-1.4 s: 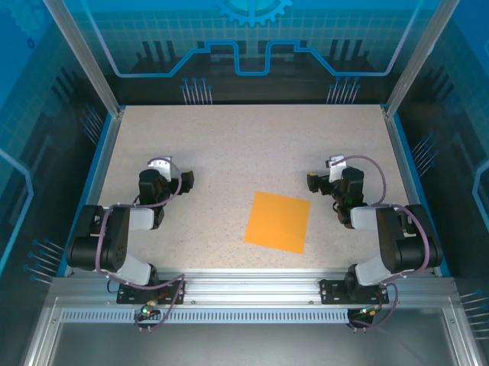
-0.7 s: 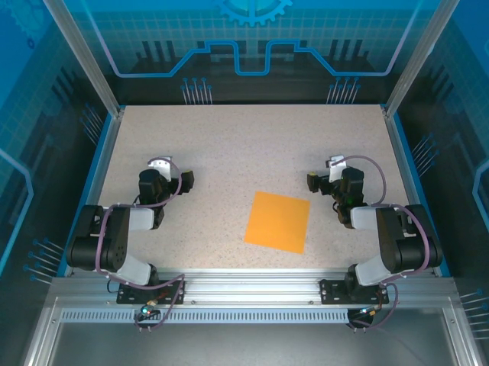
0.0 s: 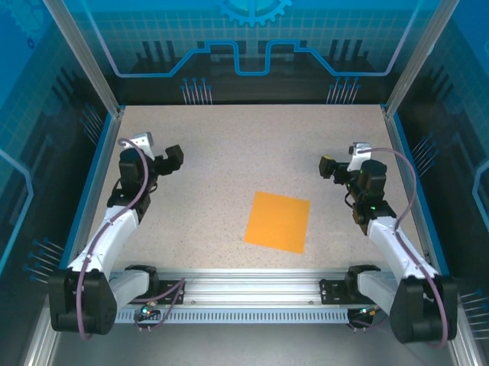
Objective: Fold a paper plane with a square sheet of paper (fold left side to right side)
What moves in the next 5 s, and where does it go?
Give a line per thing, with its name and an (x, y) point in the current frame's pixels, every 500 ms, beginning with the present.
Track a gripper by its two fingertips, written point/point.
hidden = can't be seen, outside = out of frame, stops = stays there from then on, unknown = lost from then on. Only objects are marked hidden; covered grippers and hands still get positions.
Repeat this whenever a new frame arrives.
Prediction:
orange square paper sheet: (277, 222) (277, 222) (277, 222) (277, 222) (275, 217) (268, 207) (264, 200) stops
robot's left gripper: (151, 154)/(176, 148) (231, 193)/(250, 200) (272, 218)/(283, 228) (274, 220)/(282, 227) (273, 216)/(281, 222) (261, 199)/(269, 204) (257, 193)/(269, 198) (239, 205)/(251, 205) (236, 214)/(248, 213) stops
robot's right gripper: (326, 157)/(353, 158) (314, 188)/(339, 193) (325, 201)/(350, 208) (327, 203)/(353, 211) (327, 204)/(353, 212) (327, 204)/(353, 213) (319, 204)/(345, 213) (294, 195)/(319, 198) (270, 186)/(294, 186) (265, 189)/(290, 189) (259, 198)/(283, 195)

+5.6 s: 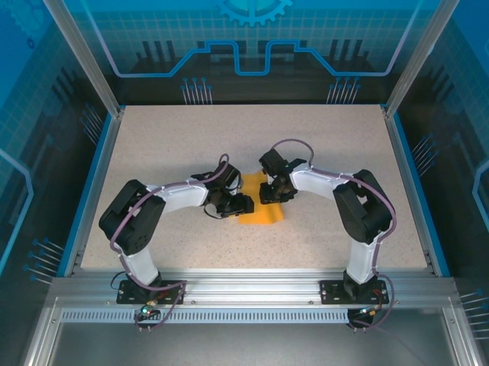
orange square paper sheet: (261, 197) (263, 187) (265, 179) (265, 178) (265, 178) (264, 183) (257, 203) (254, 211) (254, 211) (256, 210) (259, 209)
robot's left gripper: (238, 214)/(251, 212) (218, 193)/(235, 188) (227, 175)/(238, 176) (235, 172)/(241, 176) (243, 173)/(244, 174) (242, 180)/(242, 180) (238, 201)/(238, 201) (233, 207)/(233, 206) (232, 207)/(232, 207) (239, 206)/(248, 203) (250, 208)/(262, 204)
robot's right gripper: (265, 200)/(274, 199) (267, 194)/(271, 193) (265, 183)/(267, 181) (263, 189)/(264, 186) (269, 185)/(271, 182) (286, 180)/(301, 174) (291, 192)/(308, 191) (282, 205)/(285, 205) (276, 208)/(276, 208) (275, 214)/(275, 214) (274, 214)/(274, 214)

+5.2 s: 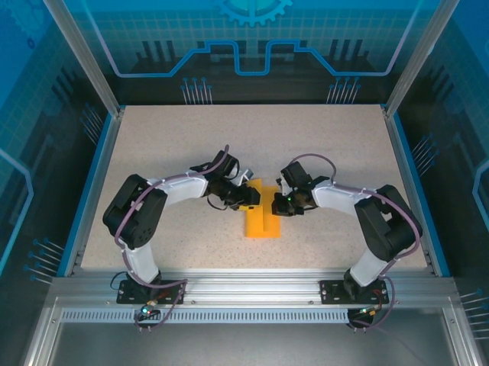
robot's right gripper: (274, 212)/(274, 212) (267, 201)/(276, 203) (261, 207)/(266, 208) (269, 209)/(269, 209) (276, 211)/(276, 211) (277, 213)/(278, 213) (282, 206)/(292, 208) (295, 202)/(311, 206) stops

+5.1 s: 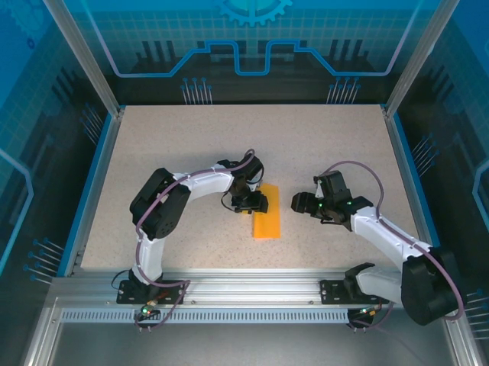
robot's left gripper: (250, 214)/(263, 214) (250, 214)/(263, 214) (250, 214)/(263, 214) (250, 214)/(263, 214) (244, 208)/(259, 208) (260, 208)/(265, 208) (260, 215)/(263, 215) (256, 217)/(258, 217) (246, 216)/(248, 216) (248, 211)/(249, 210) (260, 218)/(262, 218)
robot's right gripper: (295, 203)/(311, 208) (286, 209)/(289, 210) (277, 211)/(277, 211) (277, 214)/(277, 214) stops

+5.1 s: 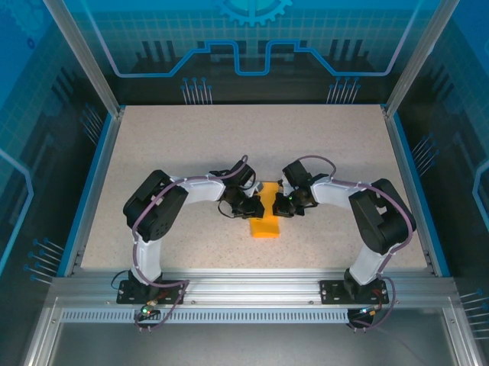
robot's left gripper: (259, 219)/(262, 218) (259, 219)/(262, 219) (260, 219)/(262, 219) (260, 219)/(262, 219) (259, 226)/(261, 226) (256, 240)/(258, 240) (250, 239)/(254, 240) (258, 223)/(262, 223) stops
robot's right gripper: (275, 215)/(275, 215) (274, 211)/(274, 211) (265, 200)/(265, 200) (266, 201)/(266, 201) (266, 203)/(266, 203) (266, 203)/(266, 203) (267, 203)/(267, 203) (267, 203)/(267, 203) (268, 197)/(271, 198) (279, 219)/(279, 219) (274, 231)/(274, 231)

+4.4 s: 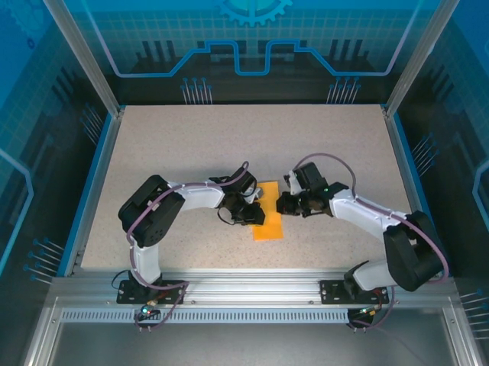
robot's left gripper: (259, 225)/(262, 225) (259, 225)/(262, 225) (259, 224)/(264, 224) (262, 215)/(264, 215) (261, 214)/(262, 214) (260, 213)/(261, 213) (254, 207)/(255, 207) (245, 193)/(246, 193) (258, 199)/(259, 199) (257, 199)/(258, 199) (254, 189)/(255, 188)
robot's right gripper: (277, 208)/(278, 208) (274, 231)/(274, 231) stops

